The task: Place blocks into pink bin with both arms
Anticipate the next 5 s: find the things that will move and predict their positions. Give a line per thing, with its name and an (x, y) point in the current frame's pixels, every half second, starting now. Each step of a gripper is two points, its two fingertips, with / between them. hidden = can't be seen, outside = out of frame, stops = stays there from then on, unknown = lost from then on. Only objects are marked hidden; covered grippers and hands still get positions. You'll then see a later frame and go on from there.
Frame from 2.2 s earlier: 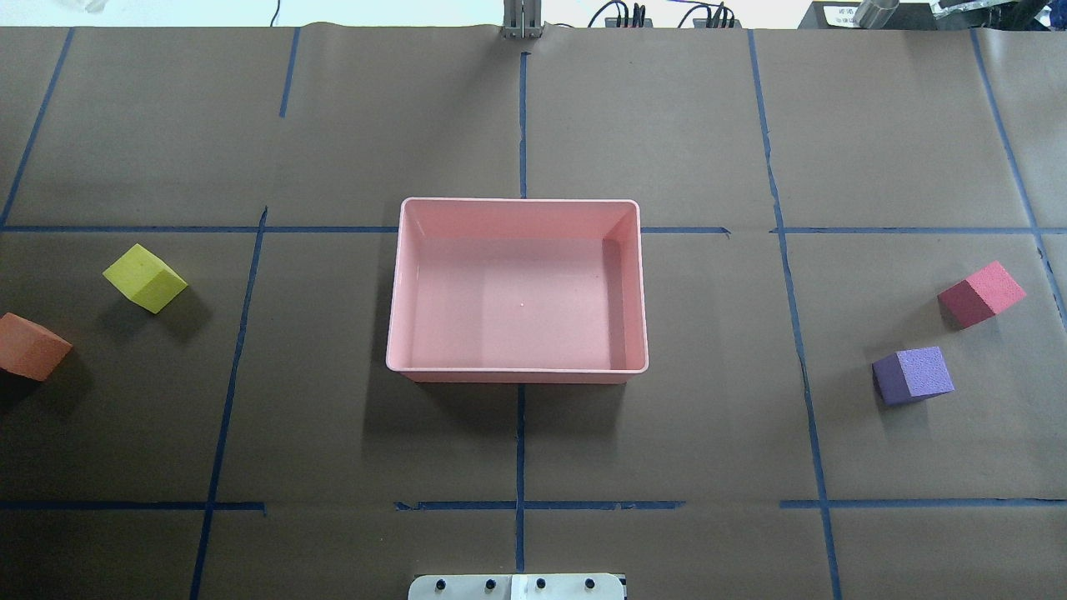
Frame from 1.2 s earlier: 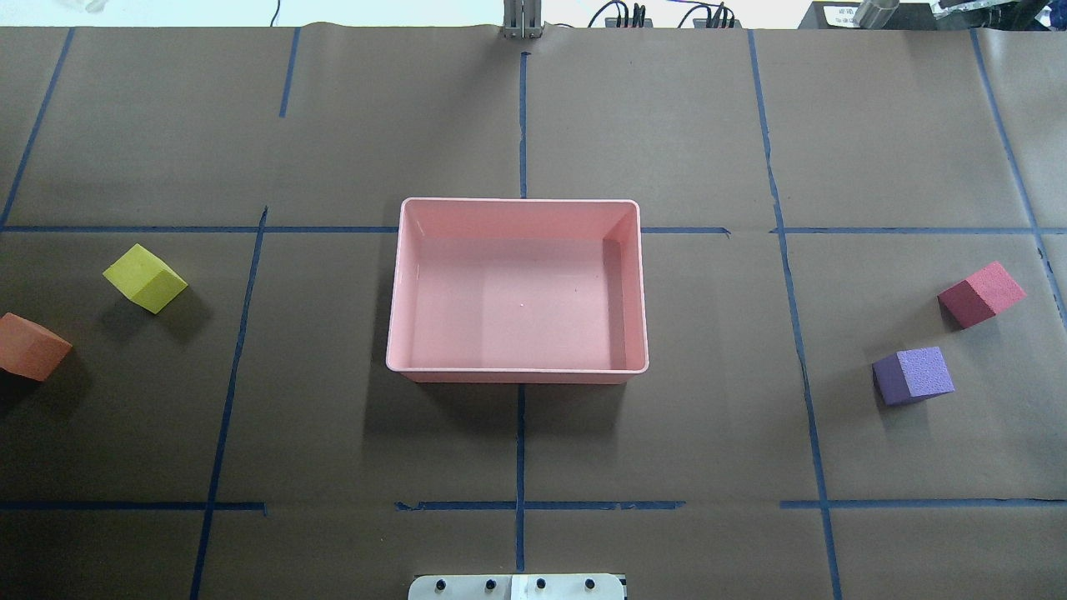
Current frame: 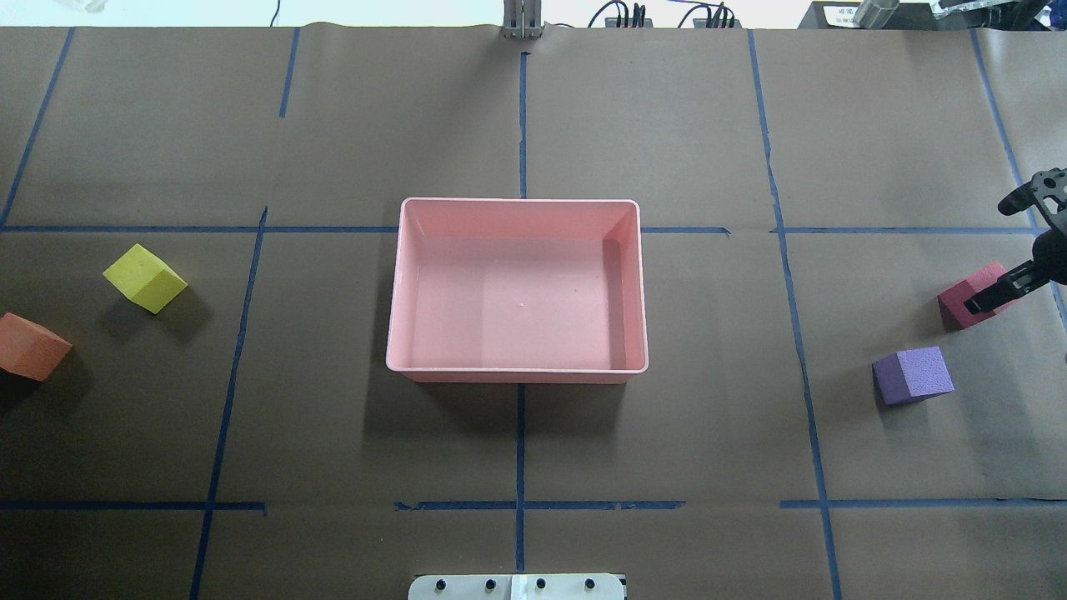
red block: (982, 293) (972, 285) (943, 259) (811, 257) (625, 272) (549, 326) (526, 330) stops
robot's left gripper: outside outside outside outside outside outside outside/(29, 263) (69, 243)/(112, 271) (119, 259)/(161, 286) (130, 276)/(172, 302) (153, 274)/(180, 290)
robot's right gripper: (969, 307)/(1013, 281) (954, 302)/(982, 285) (894, 252)/(926, 239) (751, 217)/(790, 215) (599, 261)/(643, 267) (521, 319)/(578, 328) (543, 300)/(615, 306) (614, 279)/(687, 276) (629, 276)/(702, 271) stops

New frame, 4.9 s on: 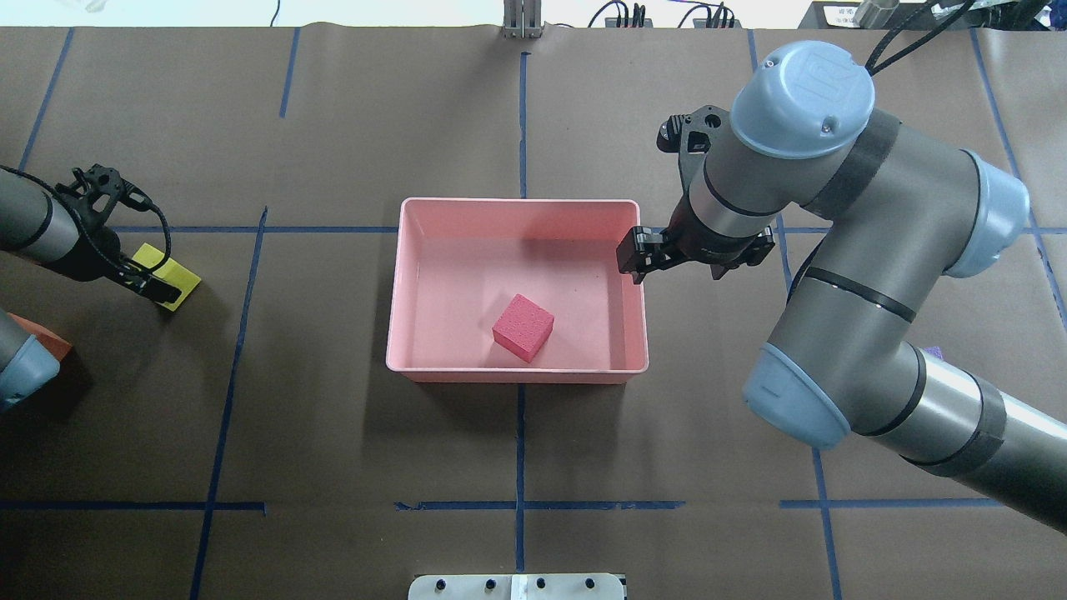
yellow block: (160, 277) (180, 247) (262, 195) (354, 233) (450, 329) (445, 345) (453, 347) stops
purple block: (912, 375) hidden (912, 375) (912, 375) (912, 375) (912, 375) (908, 373) (892, 364) (872, 349) (820, 312) (681, 275)
robot's left gripper: (150, 278)/(177, 295) (185, 238)/(216, 249) (257, 209)/(297, 212) (361, 263)/(409, 264) (368, 279)/(439, 282) (369, 280)/(441, 282) (368, 279)/(440, 282) (364, 279)/(436, 283) (305, 257)/(372, 279) (185, 217)/(242, 253) (80, 197)/(131, 237)
robot's right gripper: (637, 278)/(709, 273) (665, 273)/(735, 262) (768, 275)/(832, 254) (855, 313)/(913, 286) (906, 344)/(965, 322) (890, 359)/(951, 349) (890, 389)/(951, 377) (884, 396)/(922, 387) (845, 361)/(882, 355) (770, 308)/(812, 308) (657, 286)/(702, 292)

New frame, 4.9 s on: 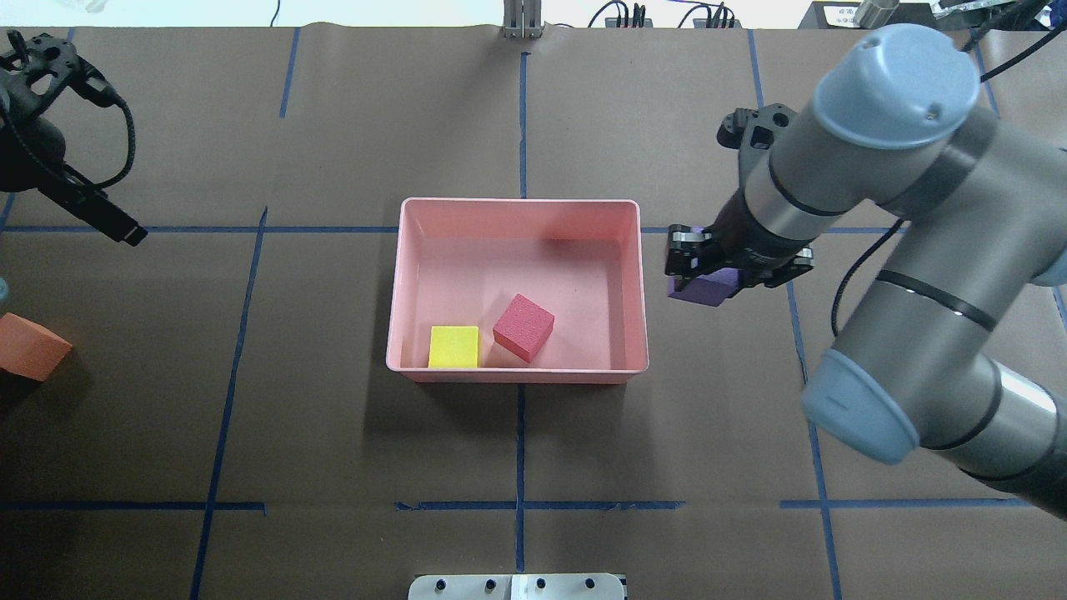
purple block: (705, 272) (592, 291) (562, 313) (593, 328) (596, 326) stops
orange block: (30, 347) (30, 347) (30, 347) (30, 347) (30, 347) (30, 347) (30, 347) (35, 342) (58, 321) (81, 299) (116, 270)
robot's left gripper: (94, 198)/(146, 238) (62, 200)/(113, 240) (58, 205)/(109, 244) (36, 229)/(84, 268) (4, 272)/(46, 309) outside/(14, 338) outside/(13, 345) outside/(30, 360) (2, 346)/(48, 369) (39, 326)/(68, 342) (96, 269)/(128, 283)
robot's right gripper: (679, 286)/(724, 291) (553, 300)/(597, 309) (518, 307)/(578, 318) (566, 277)/(640, 284) (603, 272)/(676, 275) (611, 275)/(685, 279) (614, 276)/(688, 280) (620, 279)/(693, 282) stops

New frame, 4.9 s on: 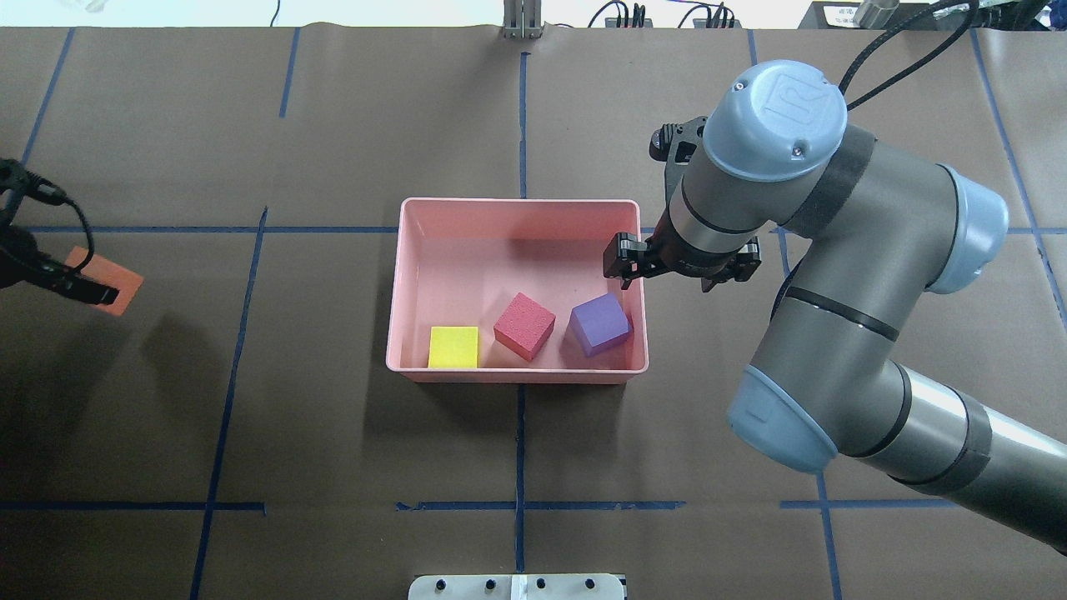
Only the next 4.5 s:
orange block: (100, 282) (188, 218) (390, 244) (457, 283) (453, 292) (446, 299) stops
robot's left gripper: (82, 282)/(113, 297) (197, 217)/(237, 226) (362, 246)/(408, 246) (391, 247)/(464, 247) (273, 223)/(342, 238) (83, 175)/(144, 204) outside outside outside outside
robot's right gripper: (625, 283)/(699, 285) (626, 284)/(700, 285) (631, 278)/(705, 277) (668, 259)/(740, 252) (778, 233)/(847, 216) (973, 215)/(1035, 187) outside outside outside outside

